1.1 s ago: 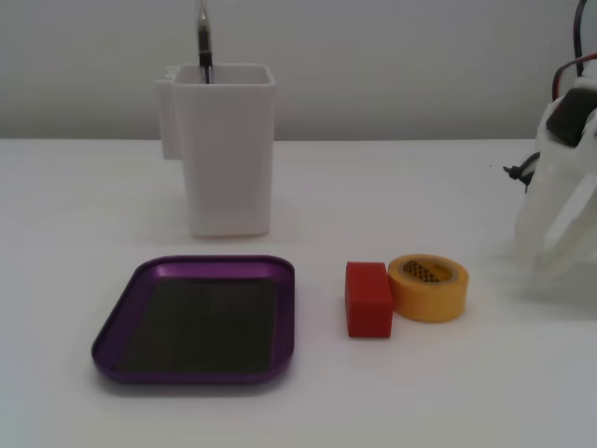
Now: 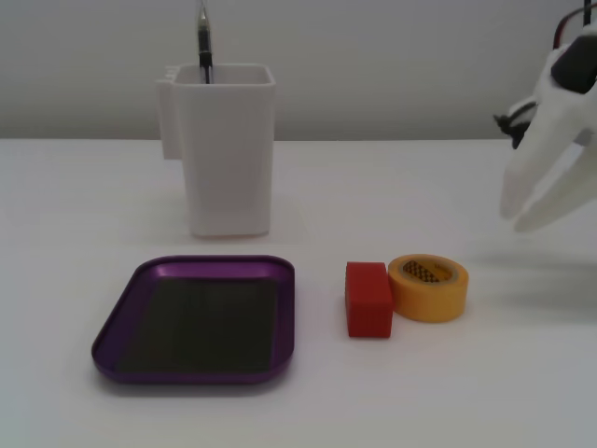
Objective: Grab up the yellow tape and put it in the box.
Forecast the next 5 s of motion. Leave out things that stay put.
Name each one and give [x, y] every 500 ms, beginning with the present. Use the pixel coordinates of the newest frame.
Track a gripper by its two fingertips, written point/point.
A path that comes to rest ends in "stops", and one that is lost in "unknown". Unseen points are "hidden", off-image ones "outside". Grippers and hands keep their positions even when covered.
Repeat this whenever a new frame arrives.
yellow tape roll: [428, 287] [428, 287] [428, 287] [429, 288] [434, 287] [421, 230] [304, 100] [211, 224] [224, 260] [220, 272] [216, 282]
white robot gripper: [506, 217]/[518, 230] [475, 185]/[502, 198] [467, 254]/[519, 248] [444, 280]/[495, 274] [439, 300]/[484, 305] [430, 239]/[459, 244] [313, 109]/[345, 136] [224, 235]/[252, 246] [237, 268]/[264, 278] outside outside

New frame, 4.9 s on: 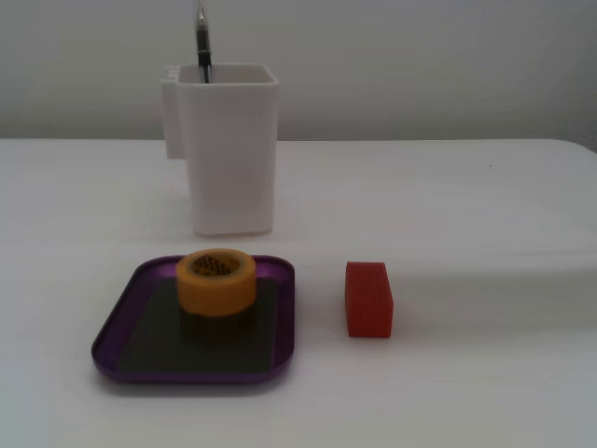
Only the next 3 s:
white robot gripper: outside outside [479, 105]/[520, 115] [486, 196]/[520, 212] [487, 224]/[513, 239] [488, 237]/[505, 249] [488, 246]/[498, 257]

